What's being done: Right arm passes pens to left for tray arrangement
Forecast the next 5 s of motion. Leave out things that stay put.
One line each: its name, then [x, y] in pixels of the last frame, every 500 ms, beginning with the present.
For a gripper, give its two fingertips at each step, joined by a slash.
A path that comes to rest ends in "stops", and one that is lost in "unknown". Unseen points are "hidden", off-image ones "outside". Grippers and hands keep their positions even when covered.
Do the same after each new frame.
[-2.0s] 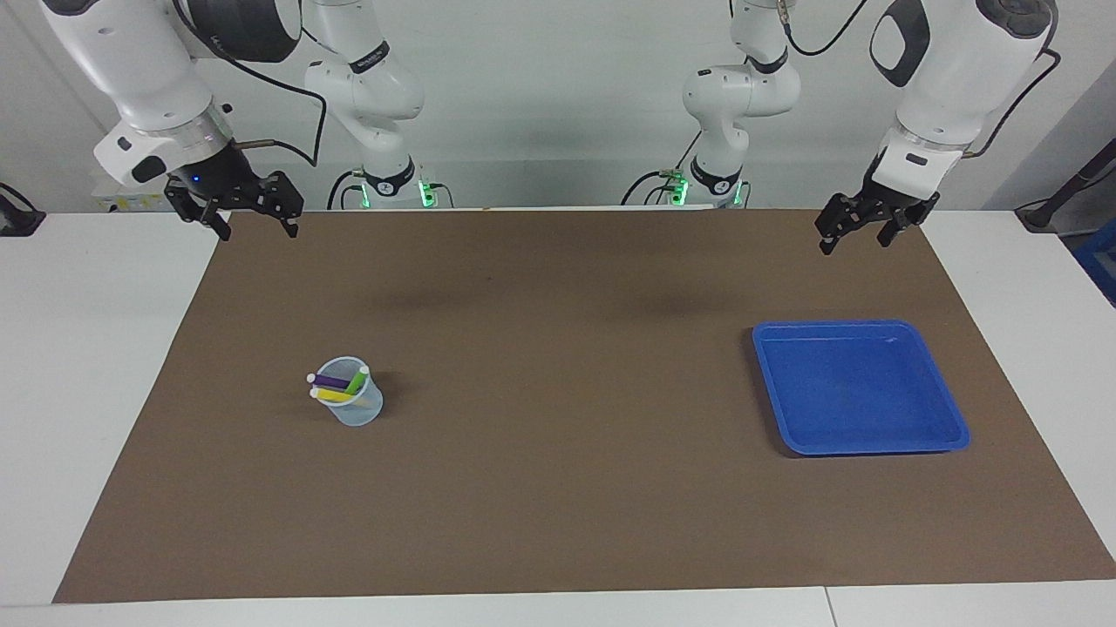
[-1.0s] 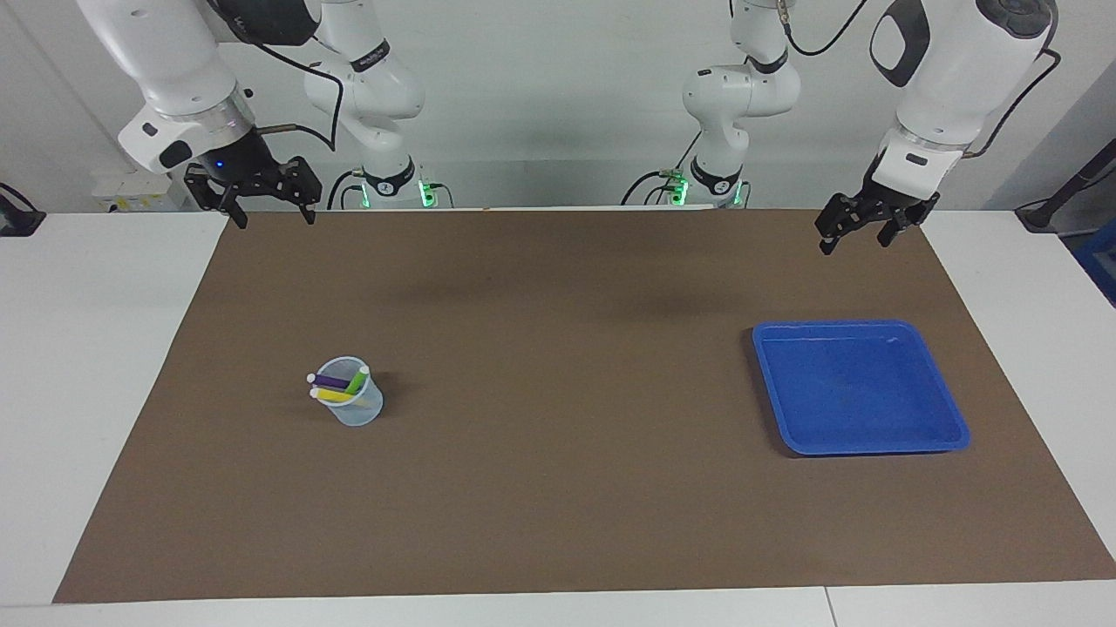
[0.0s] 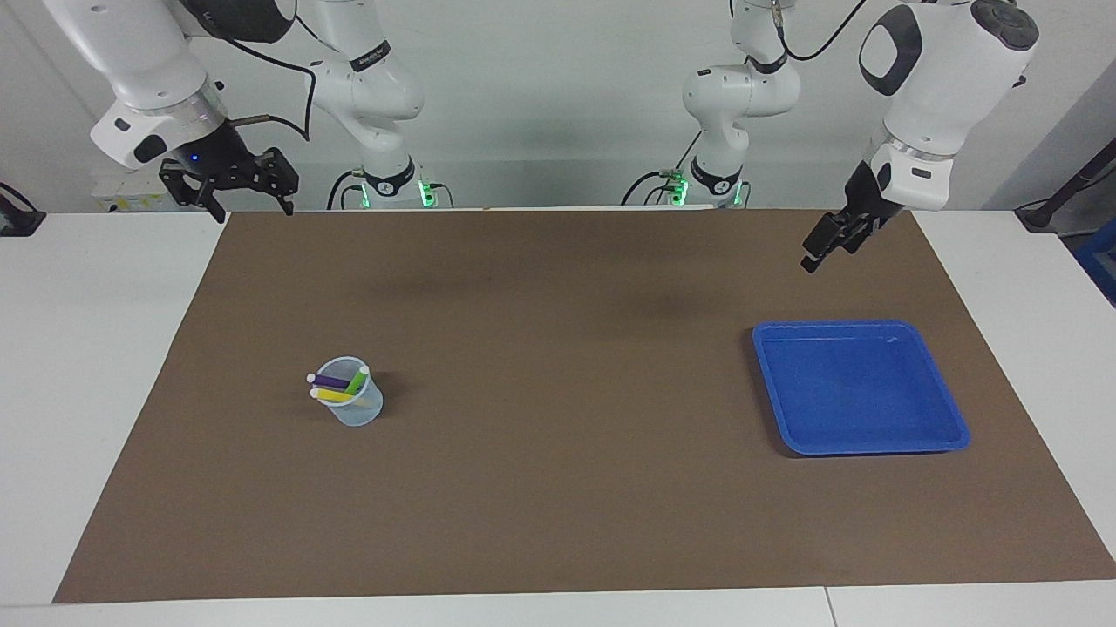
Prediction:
robot's left gripper: [811, 267]/[849, 250] [778, 272]/[801, 242] [763, 273]/[763, 236] [704, 272]/[690, 231] [588, 237]/[579, 201] [592, 269]/[577, 236] [569, 322]/[556, 286] [571, 343]/[557, 308] [559, 377]/[547, 342] [560, 390]/[548, 355] [537, 379]/[530, 342]
robot's right gripper: [225, 218]/[288, 211] [236, 230]/[297, 227] [238, 245]/[299, 242] [266, 299]/[329, 292] [329, 358]/[389, 348] [347, 373]/[393, 364] [345, 373]/[384, 366] [345, 375]/[377, 369] [349, 377]/[374, 372] [352, 376]/[370, 373] [351, 377]/[363, 375]

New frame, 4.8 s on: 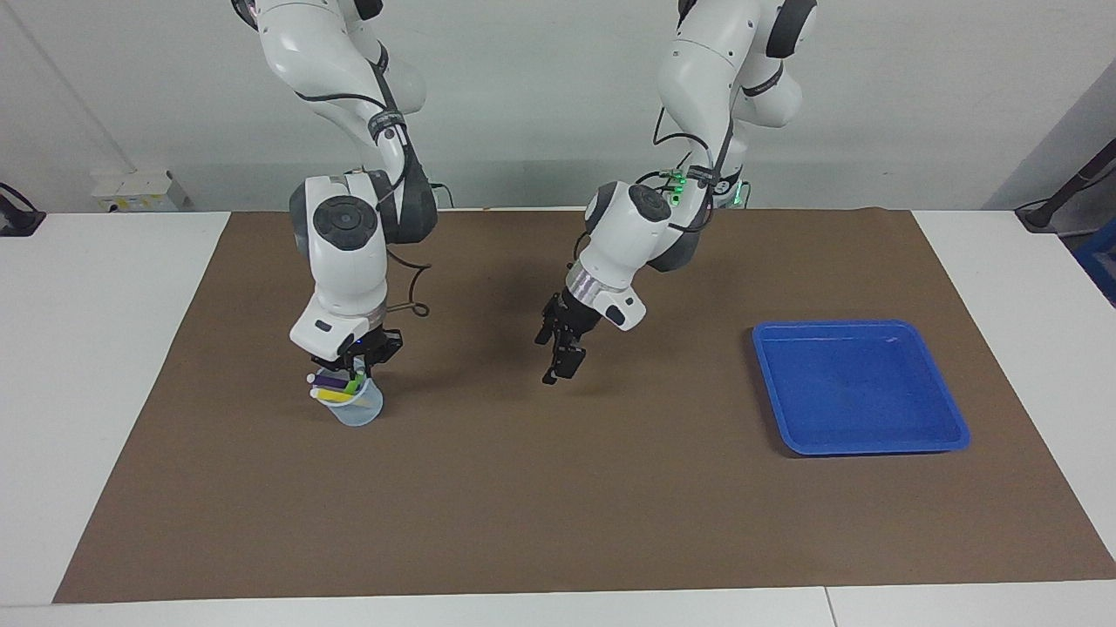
green pen: [351, 390] [346, 384] [342, 362] [357, 325] [421, 316] [470, 315] [489, 313] stops
robot's left gripper: [547, 384]/[539, 348] [530, 376]/[524, 339] [521, 371]/[514, 334] [514, 357]/[508, 319] [514, 336]/[508, 298] [512, 330]/[502, 291] [514, 331]/[494, 291] [501, 326]/[480, 288] [493, 326]/[477, 297] [489, 323]/[480, 304] [490, 322]/[486, 315]
robot's right gripper: [353, 376]/[366, 374] [344, 372]/[356, 370] [326, 336]/[339, 335] [335, 299]/[347, 297] [401, 293]/[411, 293] [456, 293]/[465, 294] [470, 292]/[478, 294] stops

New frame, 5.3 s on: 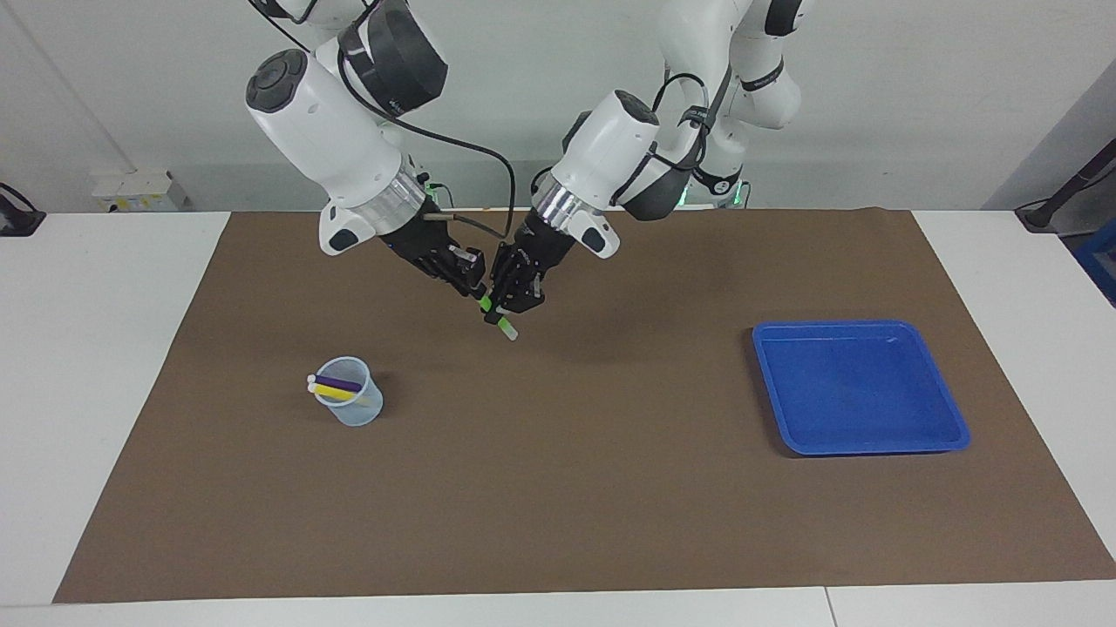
green pen: [495, 315] [492, 312] [507, 309] [583, 317] [734, 321] [827, 327] [906, 349] [917, 376] [917, 392] stops
robot's left gripper: [489, 322]/[486, 315] [485, 319]/[482, 312] [497, 318]/[497, 311] [569, 324]/[573, 318] [723, 325]/[730, 320] [819, 328]/[828, 325] [899, 346]/[908, 345] [913, 387]/[923, 386] [911, 393]/[921, 392] [902, 394]/[928, 390] [900, 380]/[933, 377]
robot's right gripper: [469, 292]/[481, 294] [416, 288]/[460, 297] [308, 311]/[364, 309] [260, 310]/[321, 306] [245, 293]/[309, 290] stops

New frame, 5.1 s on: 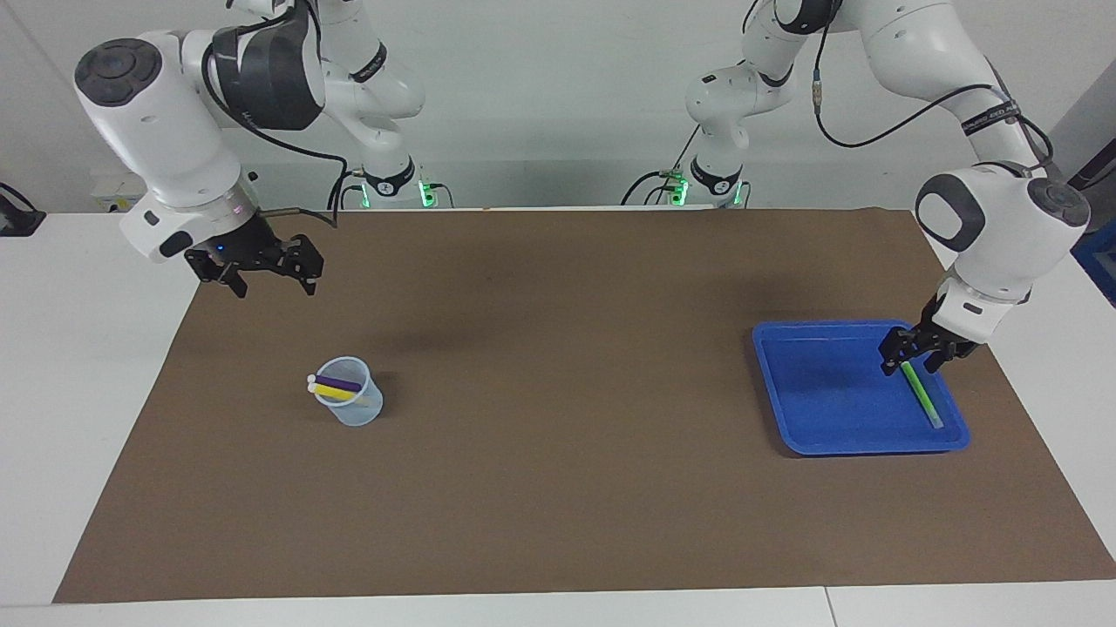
robot's left gripper: [890, 373]/[930, 370] [880, 315]/[929, 312] [858, 257]/[909, 253] [837, 226]/[890, 223] [814, 266]/[866, 265] [811, 272]/[861, 269] [806, 270]/[857, 268] stops
robot's right gripper: [246, 292]/[310, 290] [244, 292]/[308, 290] [227, 305]/[290, 301] [255, 370]/[313, 361] [281, 400]/[336, 389] [298, 400]/[342, 391] [304, 399]/[342, 391] [309, 400]/[340, 393] [317, 398]/[336, 395] [315, 391]/[338, 386] [320, 378]/[344, 373]

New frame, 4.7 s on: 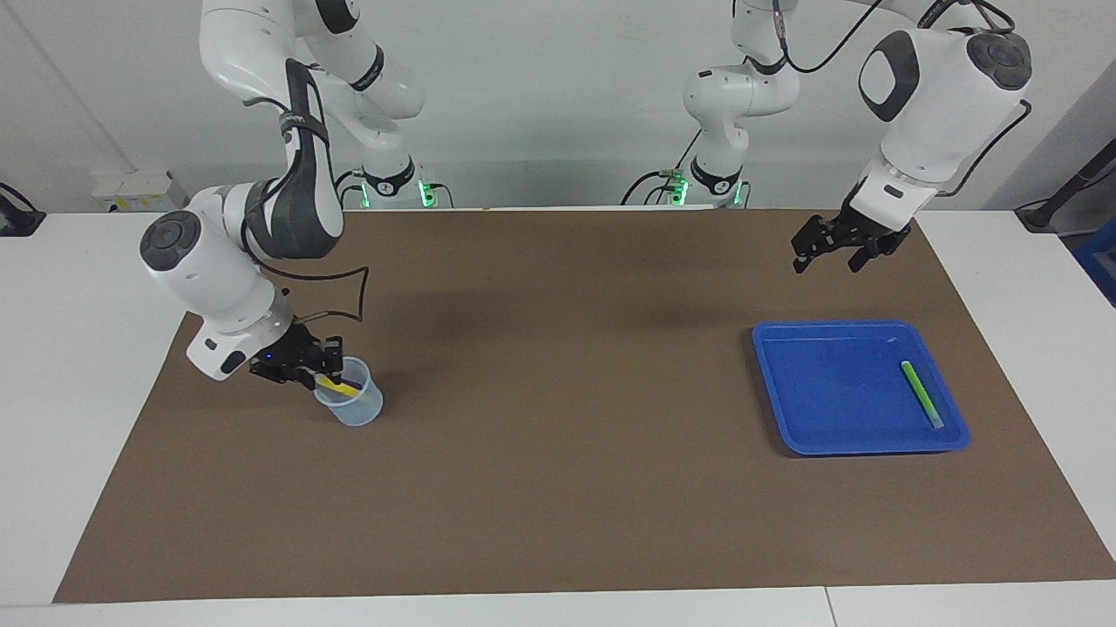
yellow pen: [344, 388] [345, 385] [342, 386] [340, 388] [336, 379] [325, 331] [412, 321] [491, 324] [609, 330] stops
robot's left gripper: [801, 269]/[852, 268] [802, 269]/[853, 267] [803, 269]/[853, 267] [803, 269]/[853, 267] [801, 269]/[852, 268] [804, 272]/[850, 262] [783, 274]/[822, 255] [719, 281]/[738, 251] [676, 298]/[667, 265] [645, 319]/[628, 290] [627, 348]/[603, 321]
robot's right gripper: [314, 385]/[338, 380] [322, 376]/[345, 372] [325, 375]/[341, 371] [328, 374]/[338, 372] [320, 365]/[331, 362] [306, 310]/[317, 307] [392, 294]/[402, 291] [498, 294]/[506, 294] [598, 299]/[605, 299] stops

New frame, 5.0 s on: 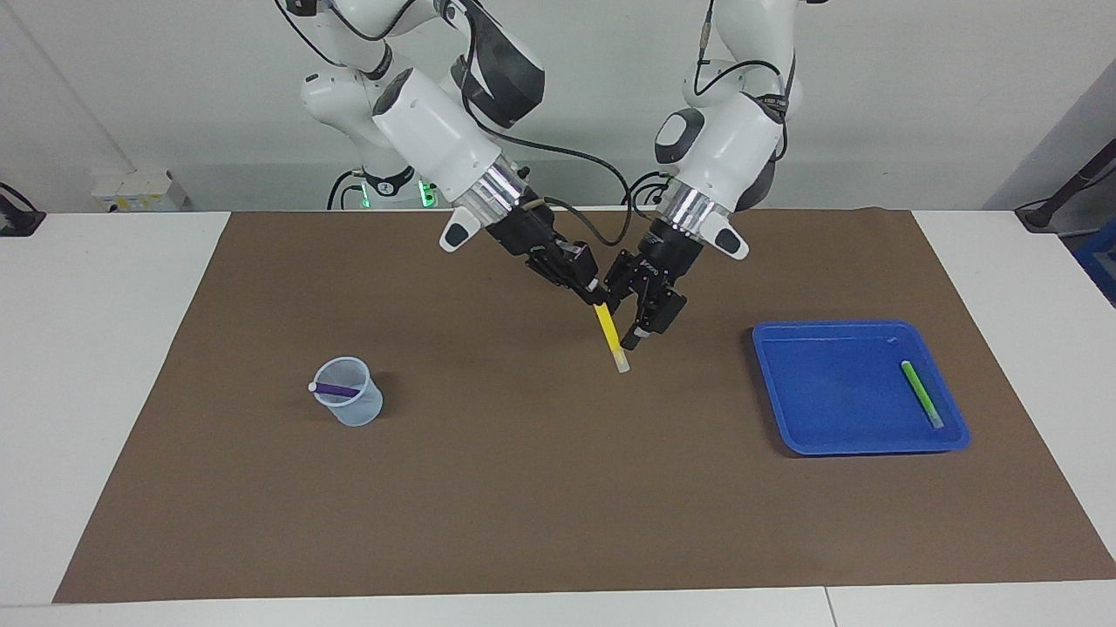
yellow pen: [610, 334] [610, 334] [610, 333] [610, 333] [610, 332] [610, 331] [611, 330] [619, 323] [673, 320] [749, 310] [810, 309]
robot's left gripper: [627, 348]/[603, 321] [616, 340]/[594, 319] [604, 337]/[593, 326] [604, 336]/[594, 326] [611, 339]/[599, 324] [610, 337]/[603, 329] [610, 336]/[605, 328] [612, 331]/[611, 325] [681, 330]/[683, 324] [752, 318]/[758, 315] [798, 313]/[806, 312]
robot's right gripper: [595, 300]/[602, 301] [595, 300]/[602, 300] [594, 300]/[601, 300] [594, 300]/[601, 301] [594, 300]/[601, 300] [592, 301]/[599, 301] [592, 300]/[599, 301] [569, 300]/[597, 301] [464, 305]/[508, 303] [337, 339]/[390, 330] [279, 375]/[331, 361]

